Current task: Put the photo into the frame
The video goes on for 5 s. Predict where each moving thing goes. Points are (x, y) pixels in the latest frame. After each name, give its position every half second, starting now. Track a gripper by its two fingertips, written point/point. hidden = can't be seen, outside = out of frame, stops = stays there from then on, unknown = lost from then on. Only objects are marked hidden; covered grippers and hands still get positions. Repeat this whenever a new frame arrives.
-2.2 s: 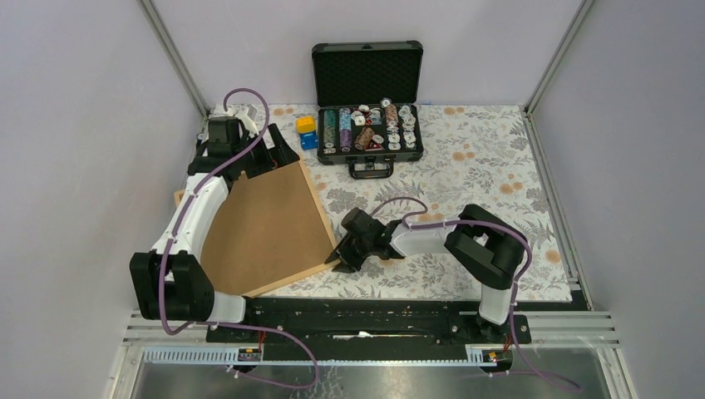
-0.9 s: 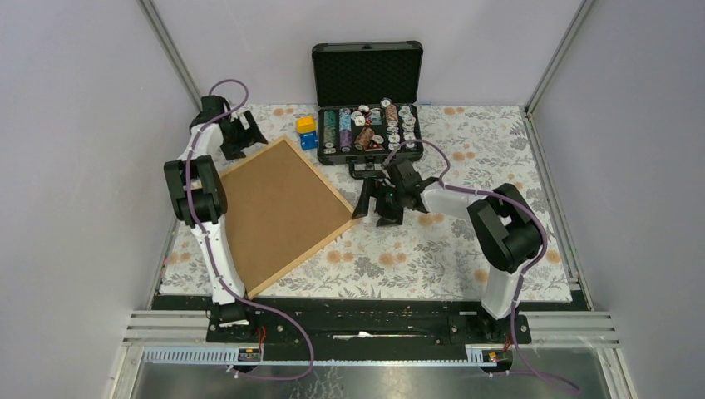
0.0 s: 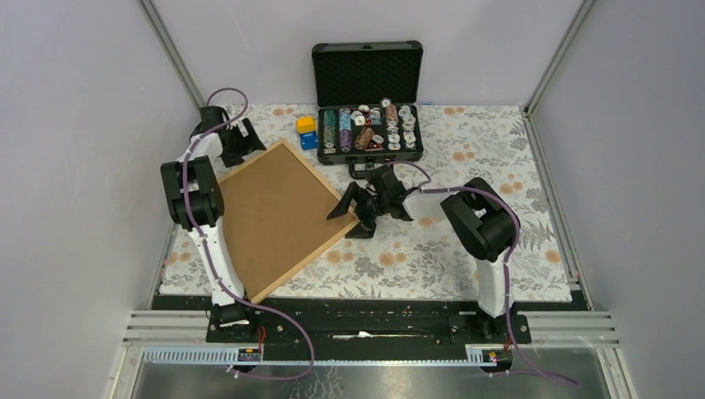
wooden picture frame: (271, 219) (282, 223) (294, 228) (298, 229) (298, 229) (298, 229) (304, 231) (318, 235) (332, 236) (344, 245) (344, 245)
robot's left gripper: (246, 162)/(266, 149) (244, 178)/(264, 161) (247, 189)/(266, 172) (247, 190)/(265, 171) (250, 189)/(266, 170) (250, 189)/(266, 170) (252, 189)/(269, 170) (261, 201)/(277, 181) (276, 200)/(292, 182) (275, 216)/(296, 199) (299, 209)/(322, 198)
robot's right gripper: (328, 217)/(345, 235) (351, 195)/(370, 210) (369, 207)/(380, 213) (373, 215)/(381, 218) (374, 215)/(380, 218) (371, 214)/(381, 217) (365, 211)/(384, 213) (382, 208)/(400, 206) (395, 207)/(415, 199) (394, 201)/(419, 198) (401, 205)/(427, 206)

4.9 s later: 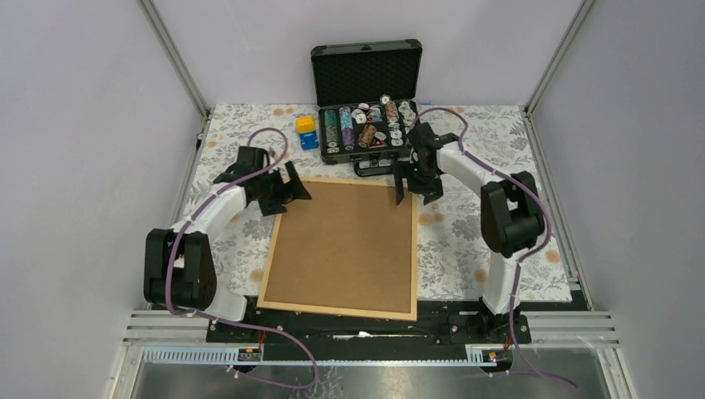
wooden picture frame: (344, 245) (344, 245) (344, 245) (344, 245) (344, 245) (344, 245) (344, 245) (344, 245) (344, 245) (336, 243) (322, 239)
robot's left gripper: (288, 209)/(311, 197) (354, 227)/(372, 219) (350, 229)/(369, 219) (347, 228)/(366, 217) (347, 228)/(366, 217) (344, 226)/(364, 216) (342, 225)/(363, 216) (337, 224)/(360, 216) (277, 207)/(300, 193) (278, 198)/(297, 180) (283, 163)/(301, 149)
robot's right gripper: (397, 203)/(424, 203) (413, 205)/(433, 210) (406, 220)/(421, 222) (406, 222)/(417, 223) (402, 204)/(425, 208) (410, 193)/(427, 195) (408, 194)/(425, 195) (398, 206)/(417, 208) (398, 212)/(417, 214) (389, 230)/(407, 232) (331, 272)/(351, 275)

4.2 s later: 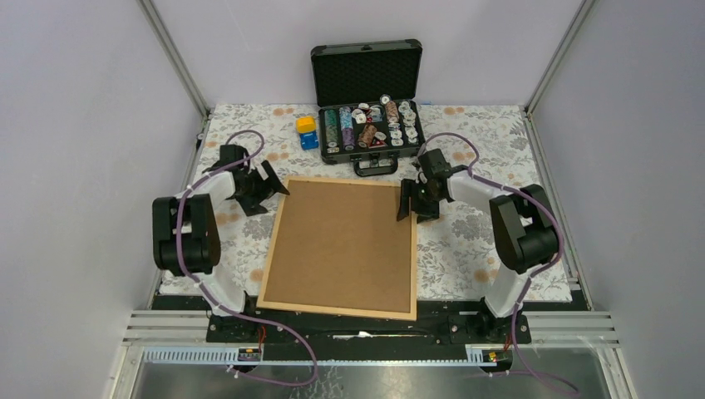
wooden picture frame: (344, 245) (330, 241) (316, 237) (307, 235) stops
robot's left gripper: (268, 210)/(289, 193) (280, 176)/(297, 160) (286, 161)/(305, 148) (297, 162)/(315, 148) (307, 153)/(322, 138) (312, 150)/(326, 138) (295, 162)/(317, 151) (256, 251)/(278, 228) (255, 284)/(273, 256) stops
robot's right gripper: (397, 220)/(416, 222) (363, 249)/(383, 250) (329, 274)/(352, 275) (342, 252)/(363, 251) (308, 232)/(329, 234) (273, 234)/(294, 236) (334, 211)/(358, 209) (366, 200)/(390, 197) (365, 206)/(388, 204) (361, 202)/(380, 201) (363, 201)/(380, 200)

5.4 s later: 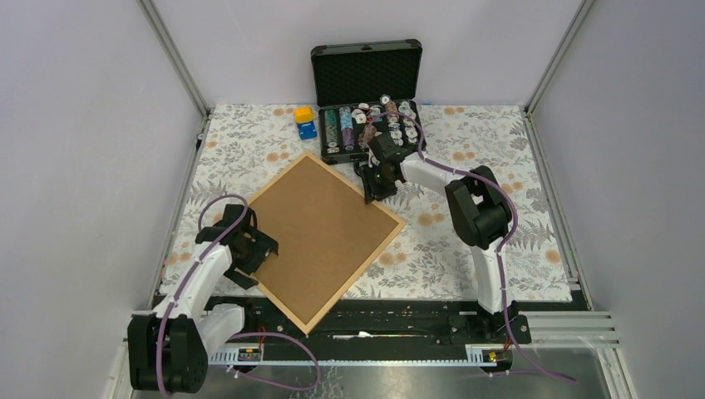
wooden picture frame: (307, 235) (307, 235) (307, 235) (307, 234) (300, 230) (291, 225) (287, 223) (284, 221) (284, 214) (282, 211) (279, 209)
robot's left gripper: (256, 281)/(275, 255) (254, 281)/(271, 253) (254, 281)/(272, 253) (251, 283)/(268, 256) (240, 270)/(258, 245) (235, 211)/(254, 189) (225, 224)/(246, 200) (241, 282)/(257, 254) (246, 269)/(262, 244) (224, 247)/(247, 228) (216, 236)/(241, 218)
robot's right gripper: (365, 202)/(376, 200) (365, 201)/(375, 199) (364, 200)/(373, 198) (365, 200)/(372, 198) (354, 192)/(360, 191) (346, 187)/(353, 187) (340, 183)/(346, 182) (341, 181)/(347, 181) (344, 177)/(349, 177) (346, 193)/(352, 193) (344, 212)/(360, 213)

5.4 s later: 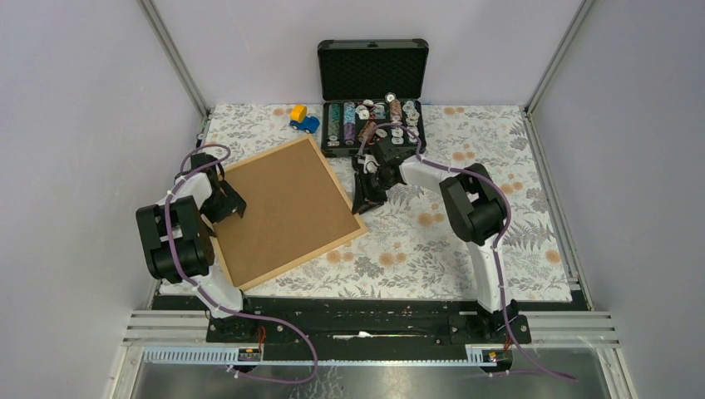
robot's left gripper: (216, 235)/(240, 217) (216, 235)/(240, 217) (217, 235)/(240, 217) (217, 235)/(241, 217) (217, 235)/(241, 216) (226, 222)/(249, 205) (217, 216)/(241, 198) (184, 227)/(204, 203) (193, 230)/(212, 207) stops
robot's right gripper: (352, 212)/(358, 213) (349, 210)/(355, 211) (349, 212)/(355, 211) (342, 215)/(355, 209) (339, 214)/(359, 209) (328, 231)/(340, 232) (343, 233)/(354, 233) (331, 232)/(347, 229) (334, 238)/(347, 236) stops

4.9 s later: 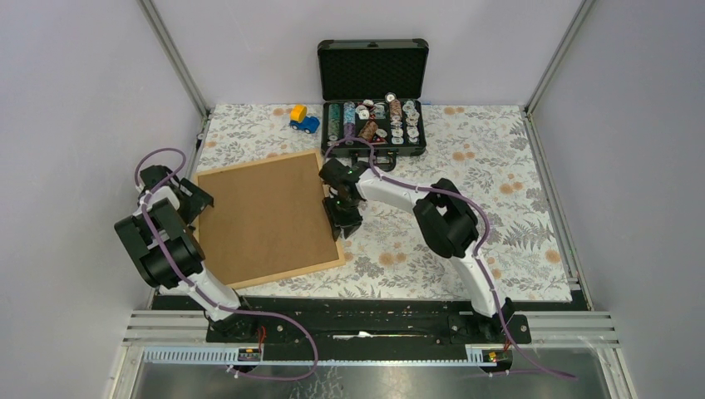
robot's right gripper: (334, 240)/(344, 237) (334, 242)/(344, 238) (335, 243)/(345, 237) (333, 243)/(351, 232) (328, 207)/(351, 202) (329, 201)/(340, 199) (328, 202)/(335, 201) (326, 203)/(333, 202) (319, 205)/(334, 203) (335, 197)/(344, 196) (331, 199)/(341, 198)

